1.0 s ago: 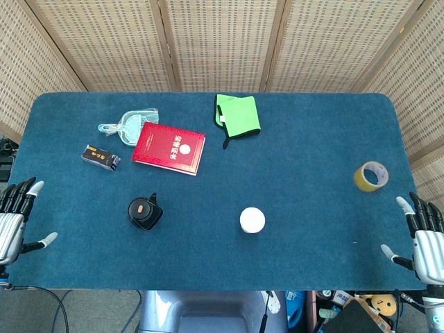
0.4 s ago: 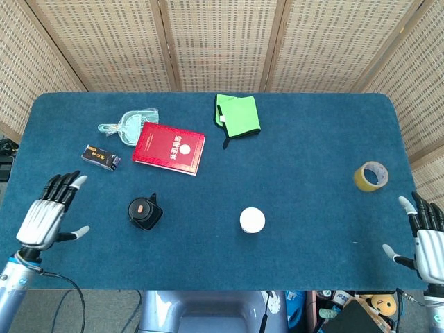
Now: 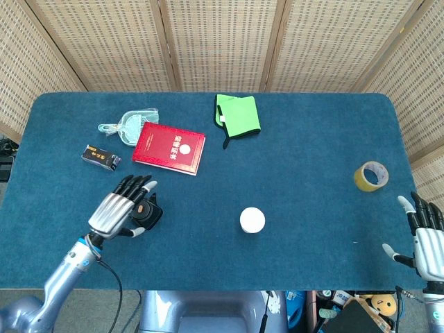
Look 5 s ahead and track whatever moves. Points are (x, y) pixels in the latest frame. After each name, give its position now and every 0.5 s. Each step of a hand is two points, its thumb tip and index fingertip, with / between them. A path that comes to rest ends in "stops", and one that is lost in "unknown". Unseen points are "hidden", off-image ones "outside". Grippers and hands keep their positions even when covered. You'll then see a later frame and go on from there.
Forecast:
black teapot: (145, 212) (145, 212) (137, 201) (131, 194) stops
black teapot lid with brown knob: (140, 209) hidden (132, 196) (129, 189) (129, 189) (129, 189) (129, 189) (129, 189) (129, 189) (132, 184) (159, 189)
left robot hand: (144, 229)/(156, 182) (156, 230)/(169, 184) (133, 221)/(139, 174) (106, 208)/(107, 160) (114, 198)/(116, 171) (119, 190)/(121, 176) (124, 193)/(125, 182) (129, 194)/(130, 186) (130, 193)/(131, 186) (133, 188)/(134, 181) (160, 193)/(161, 186)

